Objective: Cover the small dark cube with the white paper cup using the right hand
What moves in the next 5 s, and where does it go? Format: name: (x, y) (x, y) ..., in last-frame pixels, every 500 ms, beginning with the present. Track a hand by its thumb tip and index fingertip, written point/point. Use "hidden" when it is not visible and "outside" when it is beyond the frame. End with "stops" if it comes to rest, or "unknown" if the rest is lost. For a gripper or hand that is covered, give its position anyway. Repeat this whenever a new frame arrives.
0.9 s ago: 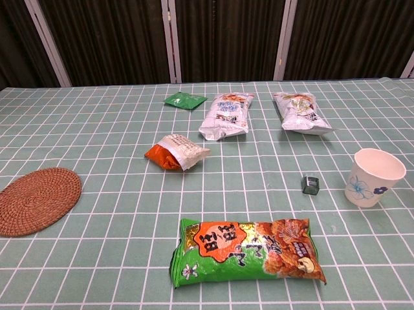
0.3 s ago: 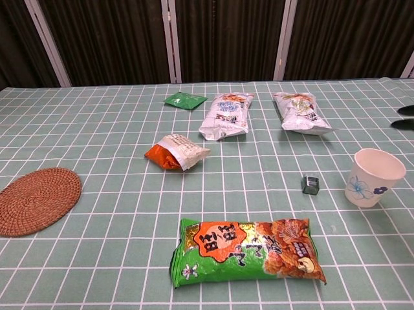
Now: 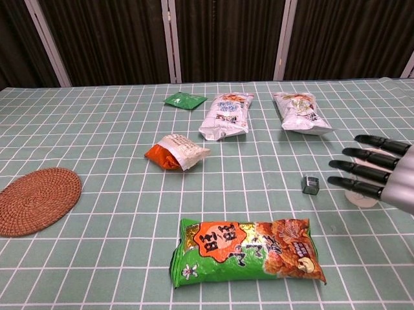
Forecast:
white paper cup with flower print: (373, 177) (371, 177) (379, 174) (385, 172) (380, 164) (374, 183) (367, 203) stops
right robot hand: (404, 203)/(328, 180) (391, 201)/(318, 178) (395, 194)/(333, 176) (394, 189)/(346, 173) (388, 180)/(345, 149) (375, 203)/(340, 164) (375, 224)/(333, 180) (401, 235)/(327, 172) (391, 244)/(299, 205) (376, 236)/(286, 211) (368, 227)/(304, 206)

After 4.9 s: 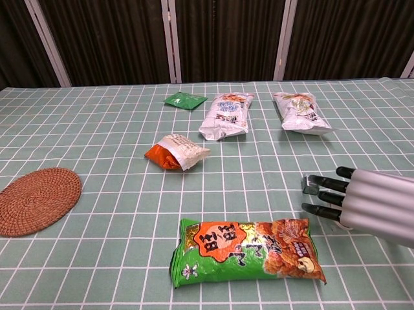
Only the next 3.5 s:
white paper cup with flower print: (365, 203) (367, 203) (356, 183) (332, 142) (310, 146) (308, 151) (314, 162) (320, 172)
right robot hand: (369, 227)/(301, 206) (366, 223)/(316, 207) (356, 206)/(309, 174) (323, 154)/(306, 113) (301, 156)/(289, 116) (298, 162)/(286, 121) (304, 174)/(290, 122) (312, 187)/(294, 125)

